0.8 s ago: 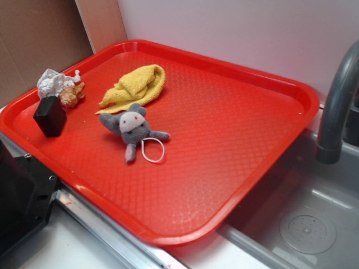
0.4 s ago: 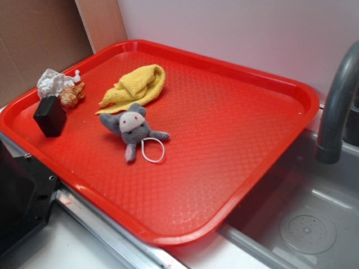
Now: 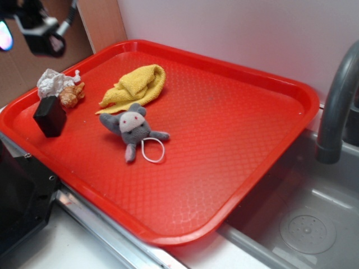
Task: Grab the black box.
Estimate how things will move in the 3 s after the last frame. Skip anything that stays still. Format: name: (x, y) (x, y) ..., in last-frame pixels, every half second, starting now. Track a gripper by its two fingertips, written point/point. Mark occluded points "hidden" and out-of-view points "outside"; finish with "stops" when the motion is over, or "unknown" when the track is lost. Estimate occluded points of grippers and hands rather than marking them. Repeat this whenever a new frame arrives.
black box: (50, 117) (49, 116) (47, 116) (49, 116) (50, 117) (50, 117) (56, 121)
robot's right gripper: (8, 43)/(49, 47) (36, 95)/(77, 103) (39, 105)/(78, 117) (13, 72)/(56, 80) (13, 92)/(51, 95) (32, 109)/(66, 111) (59, 116)/(84, 119)

